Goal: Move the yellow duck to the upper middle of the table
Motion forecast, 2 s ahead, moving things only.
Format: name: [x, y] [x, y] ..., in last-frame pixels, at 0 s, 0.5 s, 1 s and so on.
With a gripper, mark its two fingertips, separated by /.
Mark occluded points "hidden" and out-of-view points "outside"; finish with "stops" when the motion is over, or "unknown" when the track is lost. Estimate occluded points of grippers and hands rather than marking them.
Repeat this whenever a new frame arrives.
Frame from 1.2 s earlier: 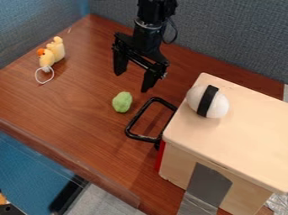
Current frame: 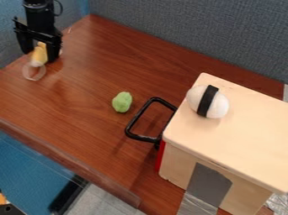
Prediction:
yellow plush duck: [44, 54] [52, 52] [94, 58] [136, 64] [179, 70]
black robot gripper: [27, 53]/[52, 61] [34, 58]/[57, 67] [78, 64]/[97, 72] [122, 69]/[138, 76] [166, 75]/[178, 81]

